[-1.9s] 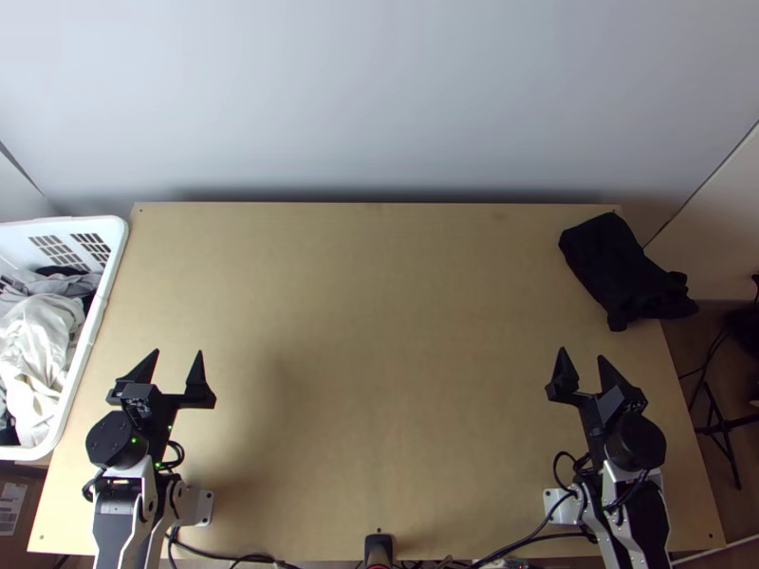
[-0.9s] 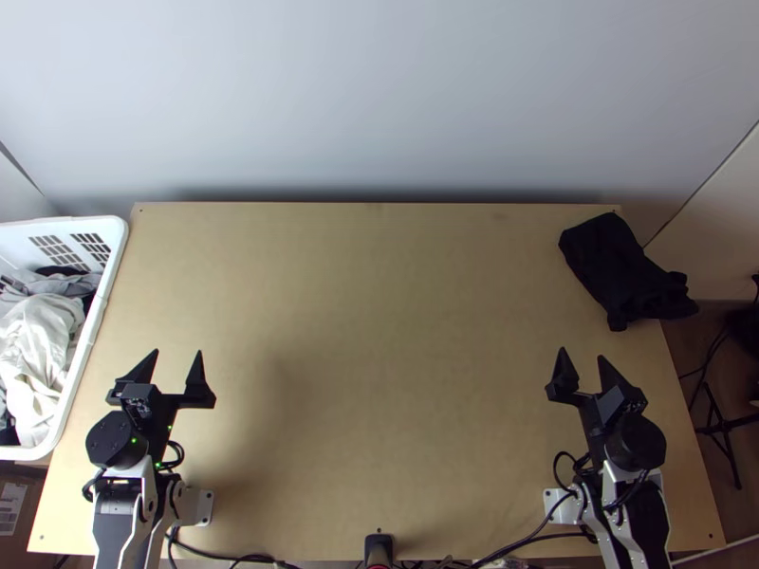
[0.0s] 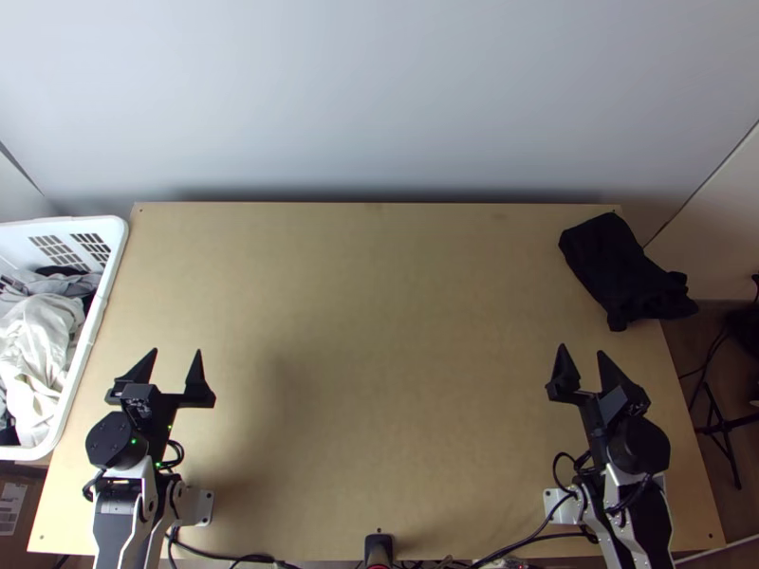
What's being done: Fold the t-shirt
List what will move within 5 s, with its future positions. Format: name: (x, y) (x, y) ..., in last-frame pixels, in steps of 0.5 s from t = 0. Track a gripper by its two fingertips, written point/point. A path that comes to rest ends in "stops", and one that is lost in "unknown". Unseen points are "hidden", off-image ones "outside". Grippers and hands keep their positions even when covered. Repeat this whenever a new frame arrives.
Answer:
cream t-shirt: (33, 353) (33, 353) (33, 353) (33, 352) (33, 352) (33, 349) (30, 342) (27, 324) (59, 274) (178, 250) (300, 307)
robot's left gripper: (161, 351)/(206, 354) (127, 332)/(175, 329) (87, 316)/(134, 300) (30, 329)/(70, 301) outside/(32, 339) (9, 382)/(30, 364) outside outside outside (165, 145)/(165, 145) (363, 266)/(363, 266)
robot's right gripper: (558, 344)/(598, 352) (577, 334)/(626, 339) (596, 306)/(644, 322) (585, 311)/(635, 324) (580, 303)/(632, 314) (573, 291)/(625, 302) (565, 285)/(618, 291) (550, 291)/(604, 286) (551, 299)/(606, 289) (554, 299)/(610, 288) (560, 302)/(616, 291)

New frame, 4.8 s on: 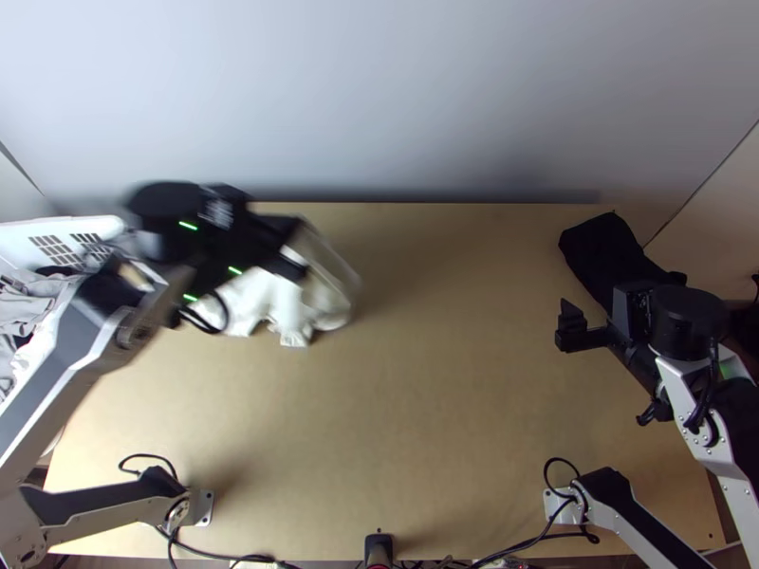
cream t-shirt: (282, 292) (326, 329) (352, 350) (366, 360) (379, 370) stops
robot's left gripper: (305, 220)/(305, 220) (435, 324)/(435, 324) (495, 376)/(507, 395) (448, 337)/(477, 380) (339, 335)/(367, 371) (277, 351)/(306, 380) (269, 362)/(295, 392) (284, 362)/(303, 384) (298, 368)/(299, 369) (300, 356)/(300, 356) (294, 347)/(294, 347)
robot's right gripper: (557, 300)/(613, 289) (562, 304)/(618, 294) (565, 307)/(622, 297) (551, 311)/(605, 299) (512, 332)/(558, 307) (456, 370)/(488, 331) (445, 403)/(467, 359) (443, 404)/(465, 360) (438, 403)/(459, 359) (434, 424)/(450, 377) (427, 433)/(437, 389)

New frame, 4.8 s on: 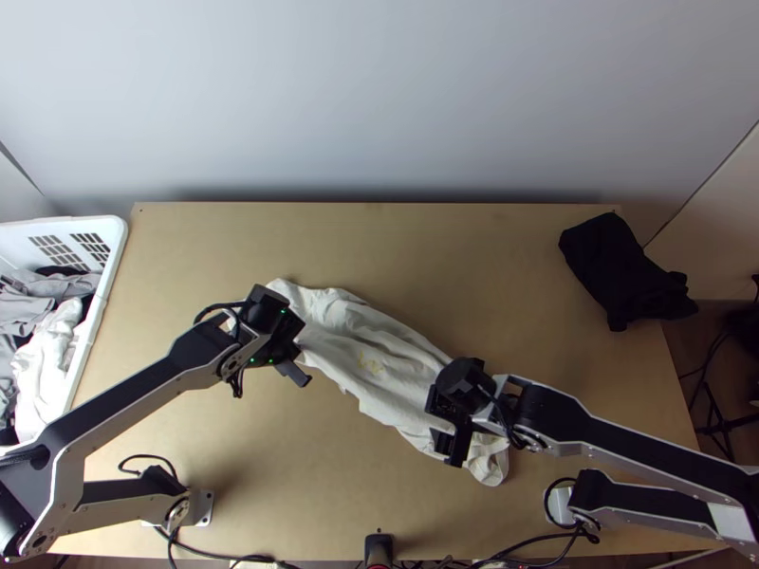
cream t-shirt: (381, 369) (379, 366) (374, 342) (354, 307) (274, 232) (215, 213) (170, 233) (238, 263) (319, 293) (335, 309) (340, 310)
robot's left gripper: (296, 349)/(296, 349) (294, 344)/(294, 344) (285, 303)/(285, 303) (227, 210)/(227, 210) (122, 107)/(122, 107) outside outside (148, 49)/(148, 49) (333, 151)/(333, 151) (399, 195)/(399, 195) (404, 229)/(429, 246)
robot's right gripper: (429, 431)/(440, 386) (428, 423)/(432, 404) (415, 357)/(415, 357) (420, 267)/(420, 267) (414, 182)/(414, 182) (375, 117)/(375, 117) (308, 150)/(308, 150) (334, 247)/(334, 247) (405, 286)/(405, 286) (441, 331)/(441, 331) (463, 333)/(463, 333)

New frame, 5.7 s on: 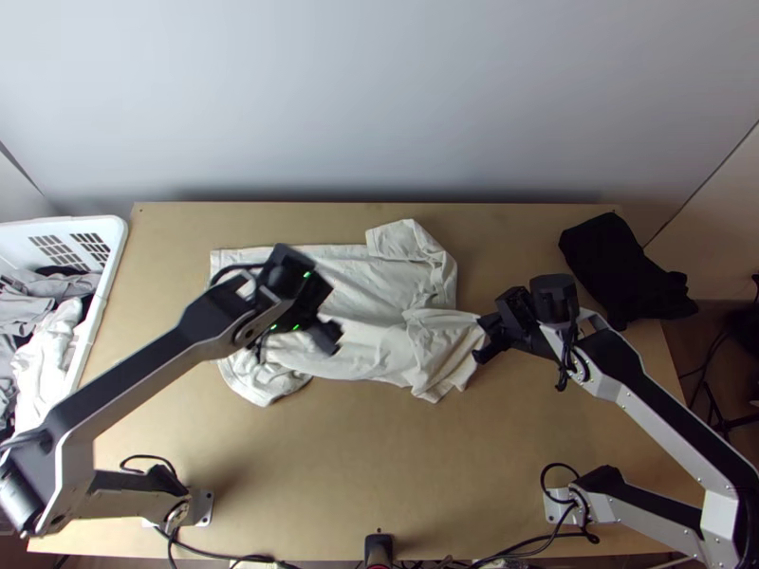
cream t-shirt: (346, 312) (346, 312) (346, 312) (346, 312) (348, 310) (350, 309) (351, 308) (351, 307) (351, 301) (356, 292) (362, 304)
robot's left gripper: (313, 299)/(340, 328) (264, 365)/(287, 396) (252, 389)/(267, 411) (262, 375)/(262, 375) (254, 334)/(254, 334) (239, 303)/(239, 303) (237, 298)/(237, 298) (236, 296)/(236, 296) (230, 292)/(230, 292) (209, 283)/(209, 283) (202, 309)/(202, 309)
robot's right gripper: (478, 320)/(478, 320) (481, 317)/(481, 317) (483, 321)/(483, 321) (481, 328)/(506, 315) (470, 374)/(503, 343) (470, 423)/(492, 387) (455, 409)/(472, 382) (459, 378)/(460, 377) (477, 346)/(477, 346) (506, 302)/(506, 302) (545, 287)/(545, 287)

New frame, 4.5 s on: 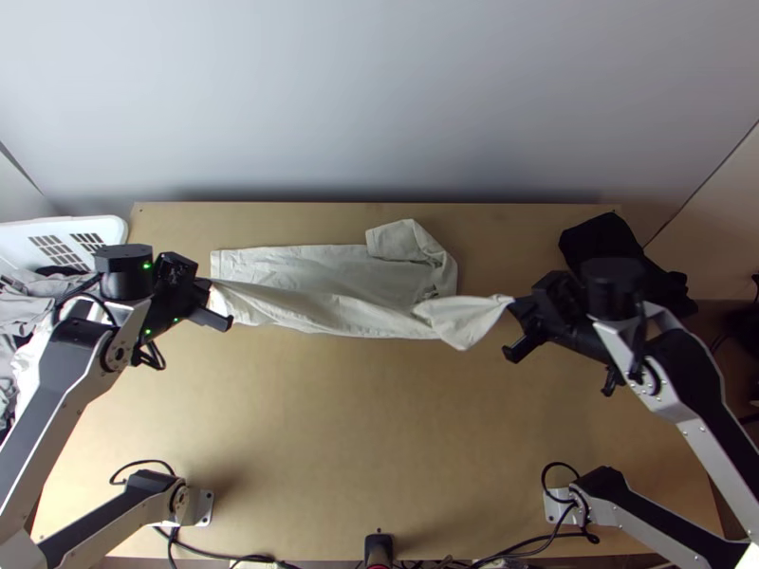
cream t-shirt: (356, 292) (362, 304) (369, 316) (371, 323) (370, 322) (370, 322) (370, 322) (370, 322) (370, 317) (372, 293) (363, 248)
robot's left gripper: (209, 283)/(209, 283) (202, 309)/(202, 309) (244, 344)/(244, 344) (276, 337)/(278, 339) (259, 318)/(280, 332) (257, 335)/(278, 346) (272, 342)/(290, 351) (281, 346)/(293, 352) (280, 337)/(280, 337) (239, 286)/(239, 286) (167, 198)/(167, 198)
robot's right gripper: (506, 302)/(506, 302) (545, 287)/(545, 287) (543, 341)/(543, 341) (535, 355)/(535, 355) (531, 356)/(531, 355) (528, 357)/(528, 357) (529, 358)/(529, 358) (530, 357)/(530, 357) (532, 352)/(533, 352) (552, 308)/(552, 307) (603, 230)/(603, 230)

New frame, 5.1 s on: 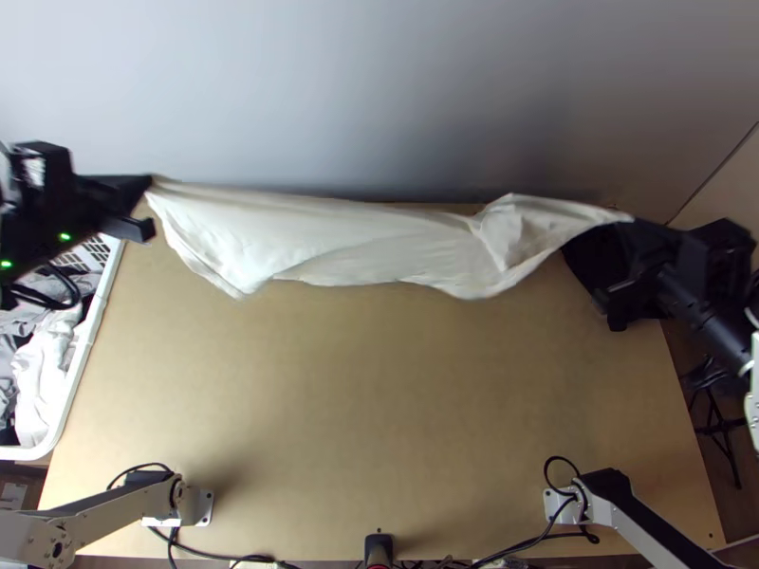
cream t-shirt: (361, 238) (361, 217) (365, 211) (367, 237) (376, 281) (382, 332) (398, 365) (384, 339) (378, 320) (372, 307) (372, 301)
robot's left gripper: (149, 180)/(149, 180) (49, 113)/(49, 113) (33, 139)/(33, 139) outside outside (1, 248)/(1, 248) (163, 307)/(163, 307) (210, 245)/(210, 245) (232, 206)/(232, 206) (253, 193)/(253, 193) (264, 192)/(266, 192)
robot's right gripper: (615, 215)/(616, 215) (694, 131)/(694, 131) (750, 86)/(751, 86) (733, 139)/(733, 138) outside outside (640, 257)/(640, 257) (550, 207)/(551, 207) (514, 186)/(514, 185) (500, 177)/(500, 177) (489, 179)/(490, 179)

